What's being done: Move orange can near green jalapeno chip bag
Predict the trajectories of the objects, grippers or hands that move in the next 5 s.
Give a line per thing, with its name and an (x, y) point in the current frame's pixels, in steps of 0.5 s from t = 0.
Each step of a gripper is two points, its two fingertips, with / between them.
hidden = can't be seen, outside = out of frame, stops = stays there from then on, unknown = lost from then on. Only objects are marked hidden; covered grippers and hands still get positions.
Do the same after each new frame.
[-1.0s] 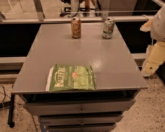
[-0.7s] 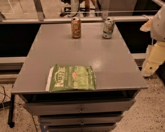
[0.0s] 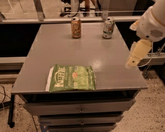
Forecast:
robot gripper: (129, 67)/(127, 64) (109, 58)/(109, 55) (99, 53)/(99, 50) (96, 52)/(96, 50) (84, 48)/(85, 45) (74, 43)/(75, 39) (70, 39)/(74, 32) (67, 35)/(74, 25) (66, 31)/(71, 23) (67, 30)/(71, 25) (68, 32)/(71, 26)

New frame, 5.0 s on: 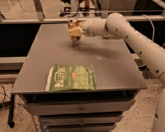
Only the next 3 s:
orange can: (74, 30) (78, 36) (82, 41) (86, 47) (90, 53) (89, 54) (88, 55)
robot gripper: (68, 32)/(71, 26) (71, 38)/(74, 31) (75, 44)/(78, 37) (79, 50)/(82, 42) (83, 56)/(86, 47) (82, 61)/(86, 45) (81, 66)/(86, 43)

